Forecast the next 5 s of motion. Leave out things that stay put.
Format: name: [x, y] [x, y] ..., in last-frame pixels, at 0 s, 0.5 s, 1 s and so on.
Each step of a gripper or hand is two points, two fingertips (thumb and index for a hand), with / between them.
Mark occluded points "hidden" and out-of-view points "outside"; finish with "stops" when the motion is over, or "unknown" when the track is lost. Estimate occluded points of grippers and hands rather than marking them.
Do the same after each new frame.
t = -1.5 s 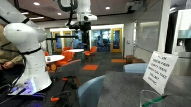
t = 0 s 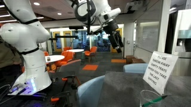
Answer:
green pen: [155, 101] [155, 101] [155, 101] [155, 101] [155, 101] [155, 101] [155, 101] [155, 100] [158, 97] [164, 85] [153, 77]
human hand: outside outside [3, 67]/[6, 70] outside [3, 49]/[1, 50] [4, 50]/[1, 50] [3, 49]/[0, 50] [1, 48]/[0, 50] [2, 47]/[0, 49] [2, 47]/[0, 48] outside
gripper: [120, 52]/[122, 47] [141, 68]/[142, 62] [148, 81]/[150, 77] [151, 90]/[153, 85] [152, 94]/[154, 90] [153, 97]/[155, 94] [153, 100]/[155, 97] [154, 103]/[155, 100] [157, 102]/[157, 101] [166, 89]/[166, 88] [156, 72]/[156, 71]

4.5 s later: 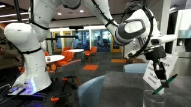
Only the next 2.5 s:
green pen: [165, 84] [152, 76] [137, 91] hidden hidden hidden
gripper: [166, 87]/[166, 86] [155, 72]/[155, 71] [140, 96]/[141, 94] outside outside outside/[157, 98]

